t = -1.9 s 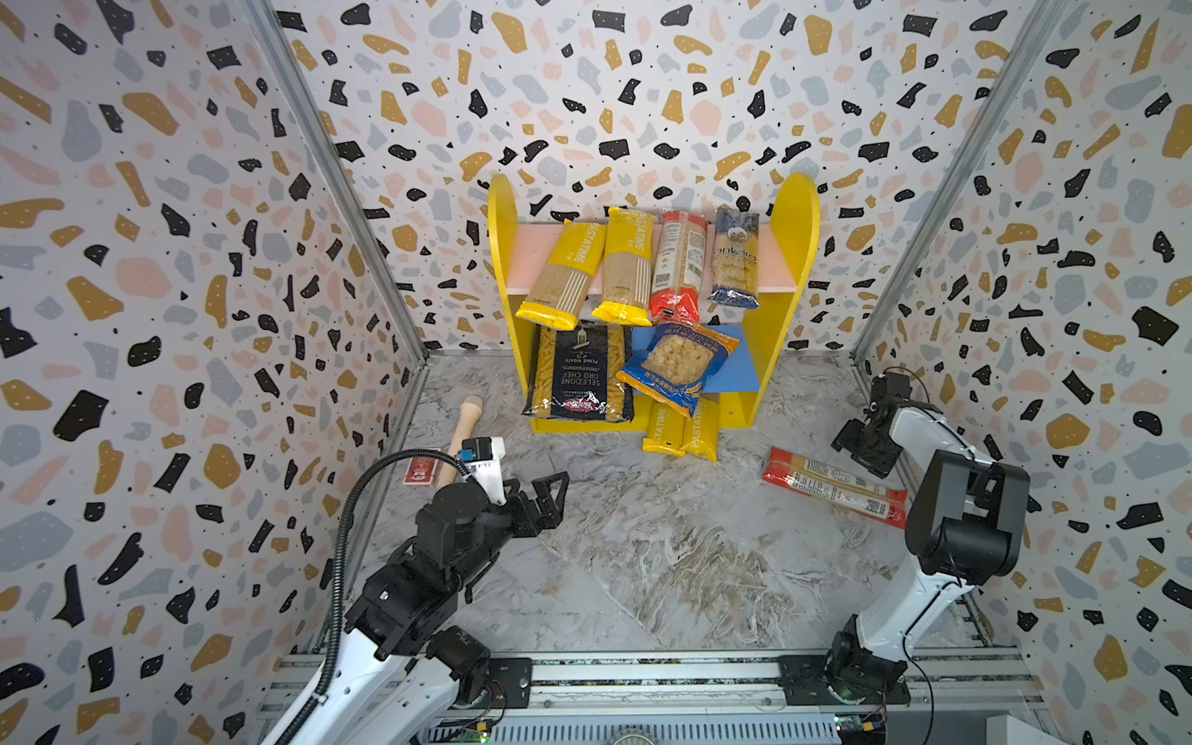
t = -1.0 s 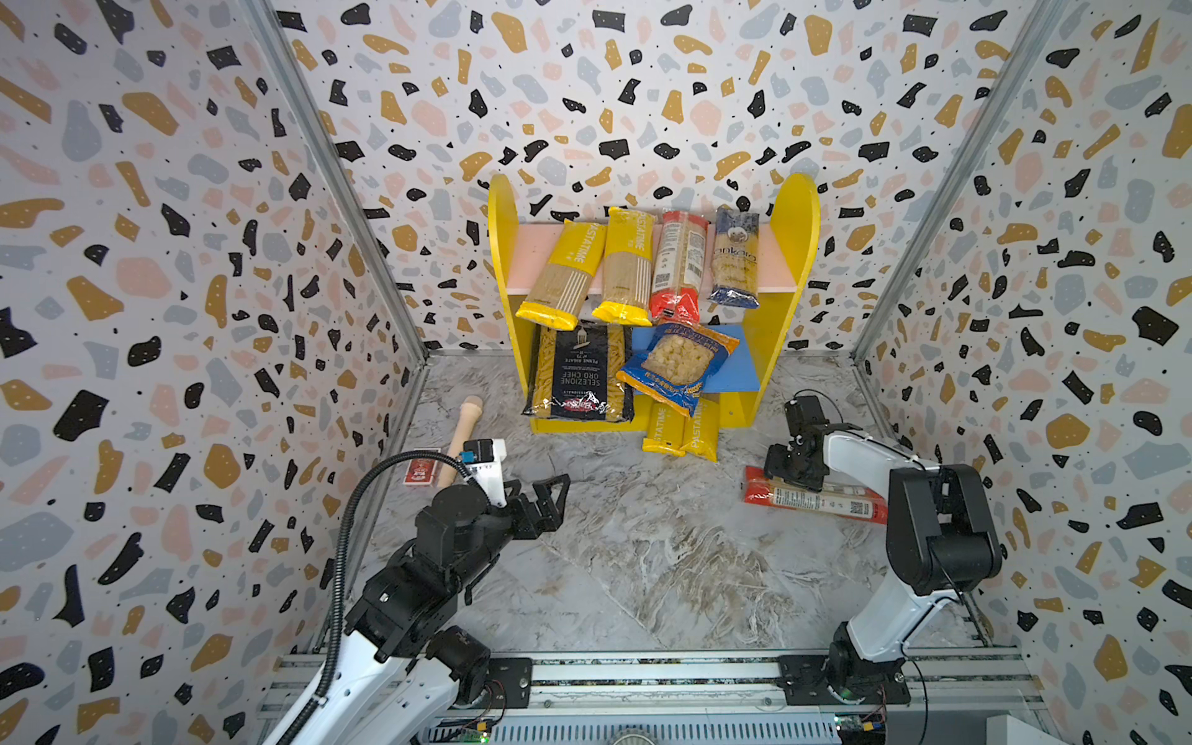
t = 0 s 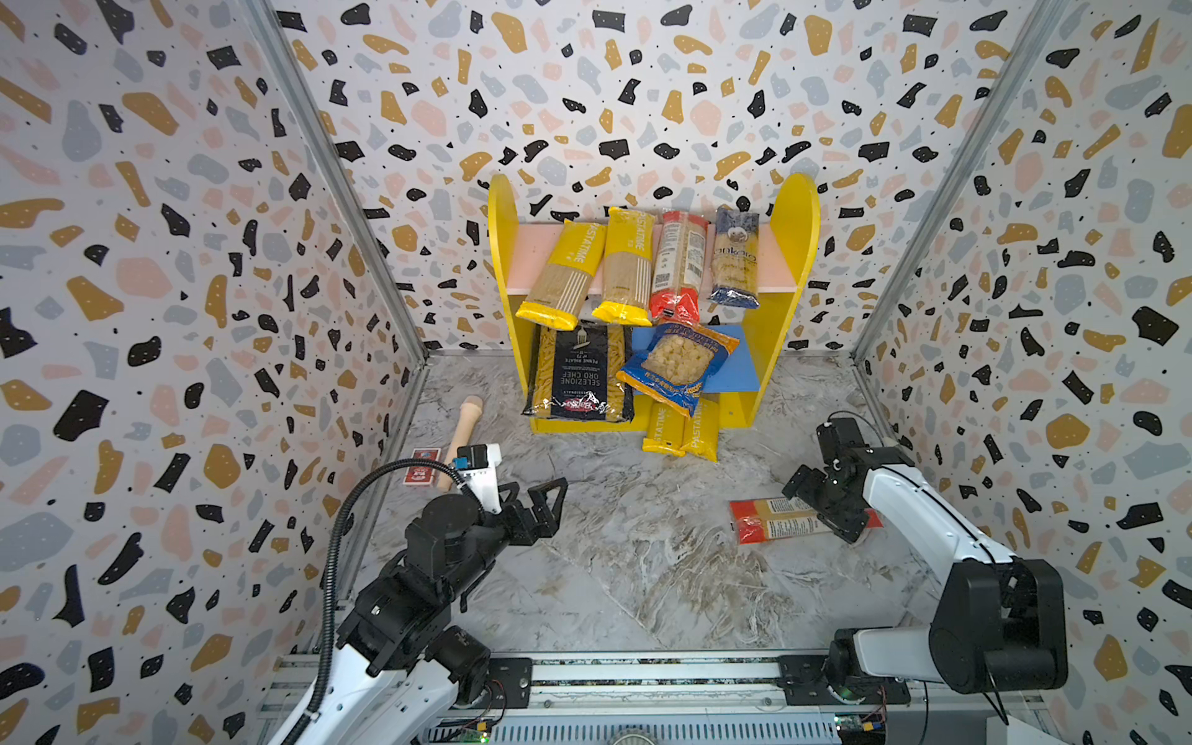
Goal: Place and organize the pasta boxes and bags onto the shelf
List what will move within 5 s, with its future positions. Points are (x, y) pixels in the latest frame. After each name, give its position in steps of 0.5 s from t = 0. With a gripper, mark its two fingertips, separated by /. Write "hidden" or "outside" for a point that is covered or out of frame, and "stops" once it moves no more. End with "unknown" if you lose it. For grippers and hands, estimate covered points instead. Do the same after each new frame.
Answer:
red spaghetti bag: (805, 516) (805, 516) (805, 516) (802, 511) (796, 503) (772, 500) (739, 495) (689, 477) (647, 488) (608, 489) (583, 482)
robot's left gripper: (522, 485)/(566, 481) (516, 488)/(559, 485) (516, 492)/(559, 491) (515, 491)/(560, 489) (516, 489)/(561, 488) (511, 490)/(556, 486) (507, 487)/(554, 480) (500, 482)/(548, 473) (542, 505)/(584, 499) (565, 529)/(595, 528) (573, 528)/(601, 533)
robot's right gripper: (791, 497)/(832, 529) (782, 482)/(816, 517) (780, 501)/(814, 537) (777, 496)/(809, 531) (785, 505)/(798, 517) (770, 503)/(778, 509) (731, 490)/(737, 496) (680, 475)/(685, 480) (633, 488)/(637, 492) (598, 483)/(603, 486) (574, 486)/(579, 488)

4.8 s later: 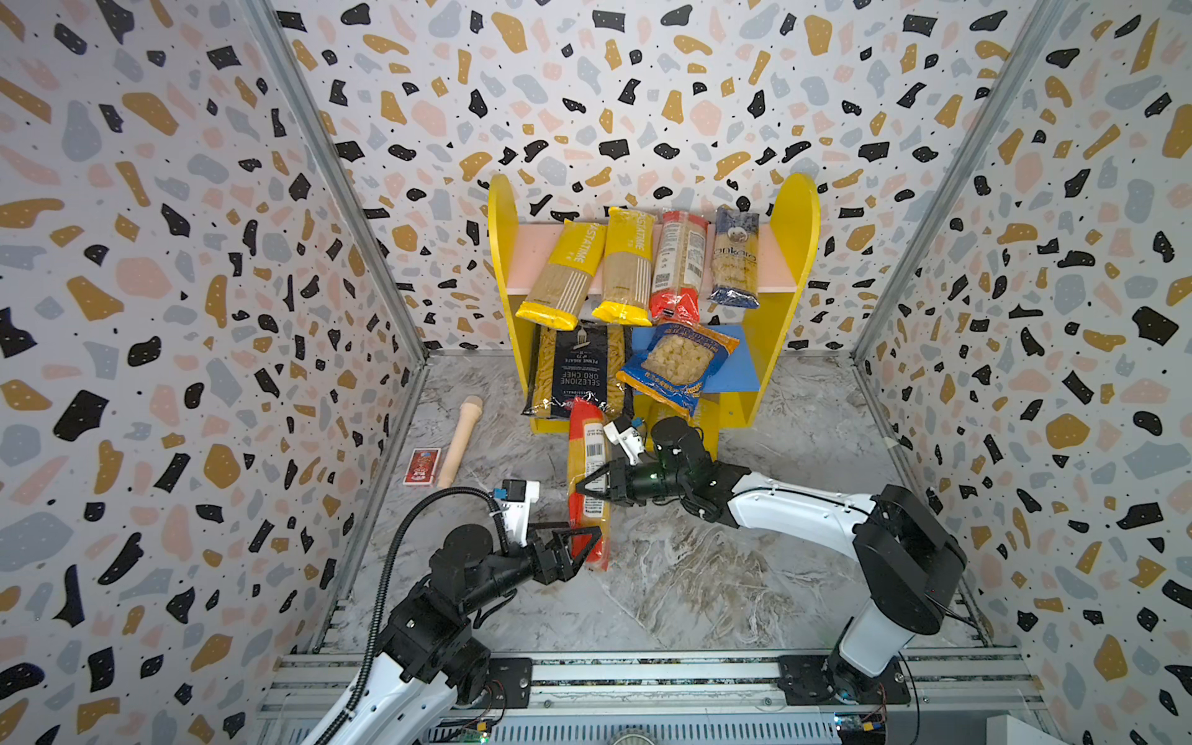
red spaghetti bag: (589, 484) (574, 479) (574, 482) (568, 482) (577, 484) (575, 494) (569, 506) (571, 510) (578, 506) (592, 486) (602, 458)
robot's left gripper: (572, 527)/(600, 531) (574, 534)/(603, 537) (571, 527)/(593, 529) (582, 532)/(589, 532) (581, 532)/(590, 532) (572, 548)/(582, 548) (573, 551)/(583, 550) (575, 555)/(584, 554) (579, 543)/(590, 541) (591, 516)/(601, 515) (599, 490)/(610, 490)
robot's right gripper: (578, 487)/(583, 489) (561, 485)/(566, 487) (559, 490)/(565, 492) (556, 495)/(562, 496) (565, 491)/(574, 493) (597, 469)/(609, 474) (656, 463)/(666, 467) (694, 461)/(708, 465) (712, 456)/(724, 462) (741, 441)/(748, 451) (744, 441)/(750, 451)

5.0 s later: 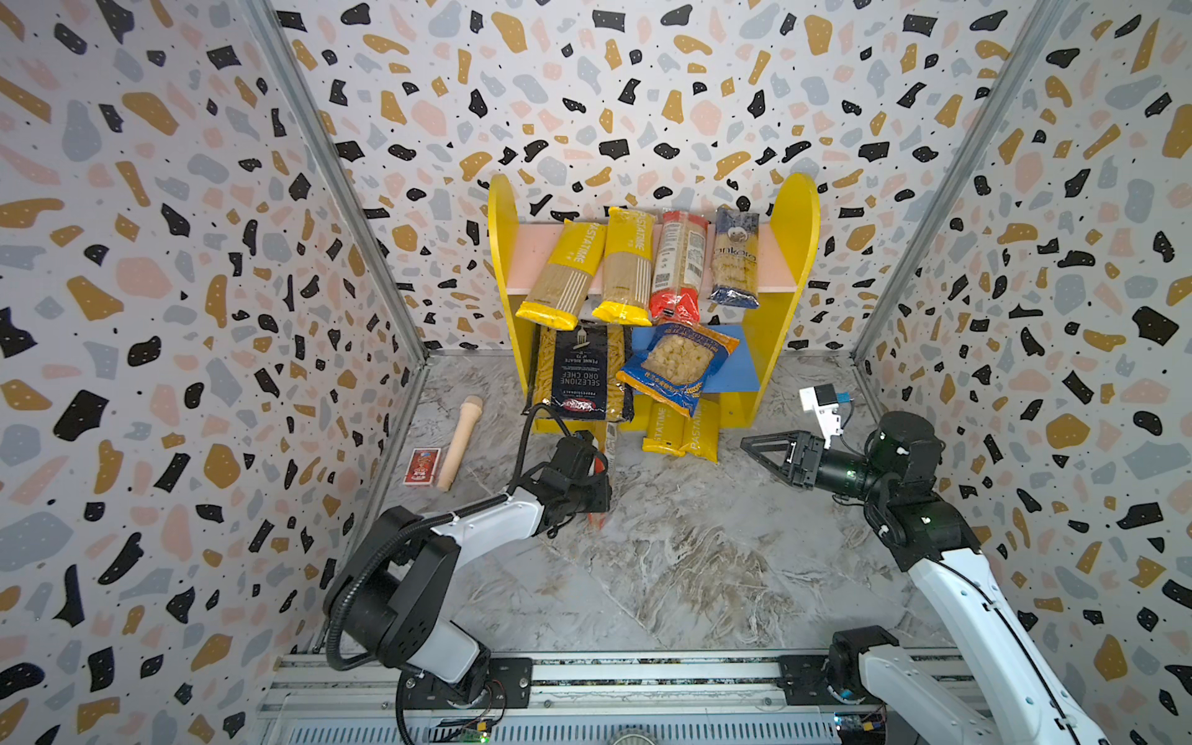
red spaghetti bag: (602, 458) (602, 438) (597, 428) (595, 424) (594, 421) (594, 419) (590, 417) (590, 418) (590, 414) (590, 408) (589, 401)
robot's left gripper: (599, 490)/(610, 490) (600, 471)/(611, 471) (591, 460)/(602, 459) (589, 454)/(599, 453) (590, 451)/(600, 450) (585, 447)/(603, 445) (568, 431)/(588, 427) (583, 490)/(597, 488) (590, 476)/(595, 476) (587, 459)/(592, 458) (584, 448)/(589, 447)

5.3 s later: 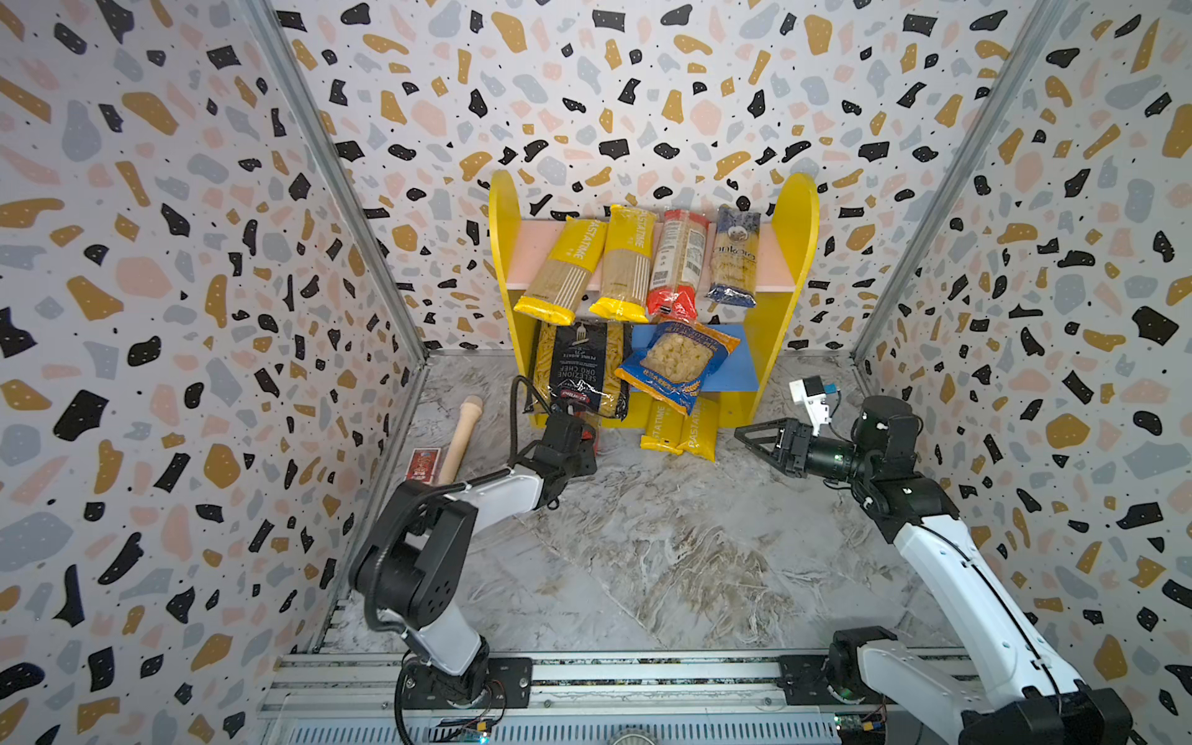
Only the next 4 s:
robot's left gripper: (572, 453)/(593, 450) (514, 474)/(544, 465) (433, 492)/(481, 458) (410, 508)/(455, 473) (423, 499)/(469, 472) (436, 475)/(483, 455) (442, 471)/(490, 455) stops
robot's right gripper: (738, 431)/(747, 444) (758, 446)/(791, 458) (798, 471)/(845, 482) (804, 481)/(852, 492) (787, 466)/(835, 470) (775, 455)/(819, 452) stops

